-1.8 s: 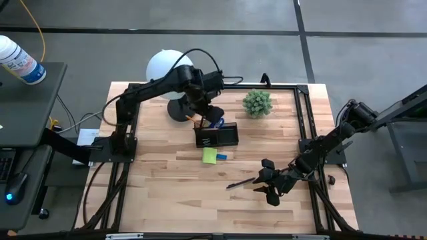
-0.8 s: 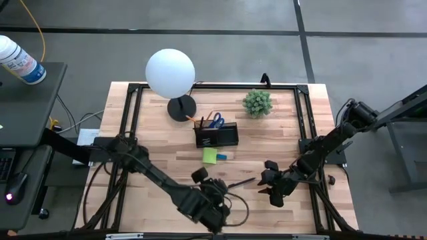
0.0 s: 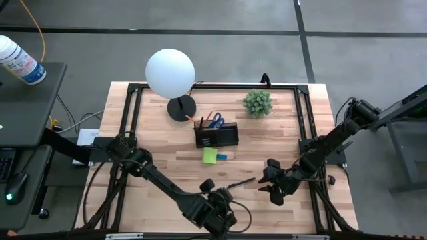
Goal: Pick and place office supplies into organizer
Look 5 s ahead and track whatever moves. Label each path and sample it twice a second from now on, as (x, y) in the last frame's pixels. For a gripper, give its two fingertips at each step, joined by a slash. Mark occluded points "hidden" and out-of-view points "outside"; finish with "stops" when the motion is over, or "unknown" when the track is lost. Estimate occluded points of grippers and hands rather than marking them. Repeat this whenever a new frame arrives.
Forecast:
robot's left gripper: (227, 195)/(230, 199) (224, 197)/(224, 197) (228, 196)/(228, 197) (237, 207)/(237, 208) (225, 188)/(226, 192) (226, 186)/(228, 193) (228, 188)/(229, 192) (229, 186)/(231, 192) (228, 187)/(230, 191) (229, 192)/(229, 193) (226, 189)/(226, 189)
robot's right gripper: (259, 190)/(258, 184) (258, 189)/(258, 183) (258, 188)/(258, 182) (257, 187)/(257, 182) (255, 185)/(256, 179) stops

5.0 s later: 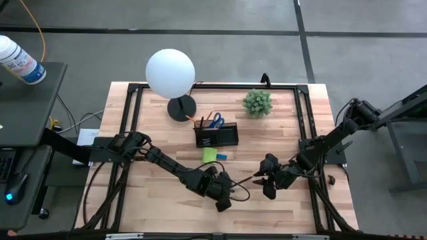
black pen: (240, 183) (237, 182) (236, 181) (236, 181) (237, 182) (235, 180) (232, 177) (228, 173) hidden hidden hidden
robot's left gripper: (226, 189)/(226, 189) (222, 186)/(222, 187) (221, 187)/(221, 187) (222, 186)/(224, 191) (221, 186)/(223, 190) (224, 190)/(224, 190) (224, 188)/(224, 188) (216, 178)/(216, 178) (203, 163)/(203, 163) (187, 145)/(187, 145) (181, 132)/(181, 132)

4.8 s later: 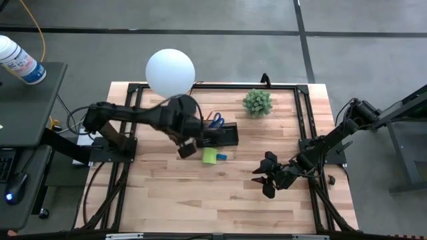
robot's left gripper: (183, 138)/(183, 138) (185, 129)/(185, 129) (188, 130)/(188, 130) (188, 130)/(188, 130) (187, 129)/(187, 129) (188, 127)/(188, 127) (182, 133)/(182, 133) (183, 132)/(183, 132) (188, 134)/(188, 134) (193, 134)/(193, 134) (196, 131)/(197, 132)

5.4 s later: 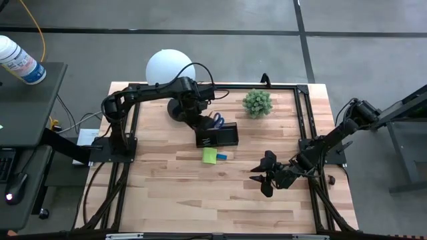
robot's left gripper: (194, 130)/(197, 131) (194, 132)/(196, 135) (195, 155)/(197, 158) (173, 159)/(174, 160) (163, 158)/(163, 158) (162, 154)/(162, 154) (165, 154)/(165, 154) stops
robot's right gripper: (250, 178)/(251, 172) (250, 179)/(251, 173) (245, 185)/(244, 178) (218, 175)/(219, 169) (206, 168)/(207, 162) (202, 174)/(205, 168) (204, 172)/(205, 166) (207, 170)/(206, 161) (206, 165)/(207, 156) (207, 162)/(207, 155) (207, 162)/(207, 159)

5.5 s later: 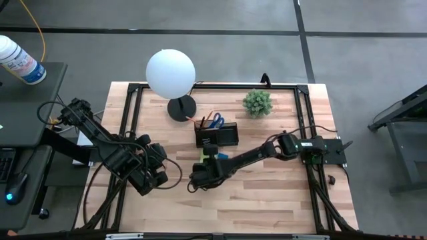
green sticky note pad: (207, 157) hidden hidden hidden hidden hidden hidden (233, 136) (231, 136) (228, 136) (226, 136)
robot's left gripper: (166, 157)/(166, 157) (163, 155)/(163, 155) (162, 154)/(162, 155) (157, 158)/(157, 158) stops
robot's right gripper: (207, 161)/(207, 161) (211, 155)/(211, 155) (221, 142)/(221, 142) (223, 135)/(223, 135) (228, 129)/(228, 129) (230, 134)/(230, 134) (234, 132)/(234, 132) (233, 131)/(233, 131) (234, 130)/(234, 130) (229, 131)/(229, 131) (228, 131)/(228, 131)

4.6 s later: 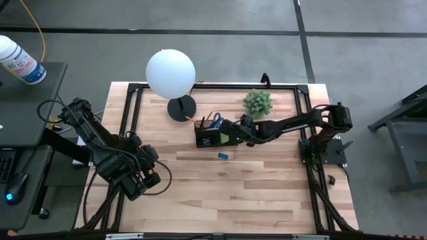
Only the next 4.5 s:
robot's right gripper: (228, 131)/(228, 131) (228, 131)/(228, 131) (227, 130)/(230, 132) (224, 130)/(230, 132) (224, 131)/(230, 131) (224, 134)/(231, 133) (221, 152)/(224, 146) (221, 158)/(224, 152) stops

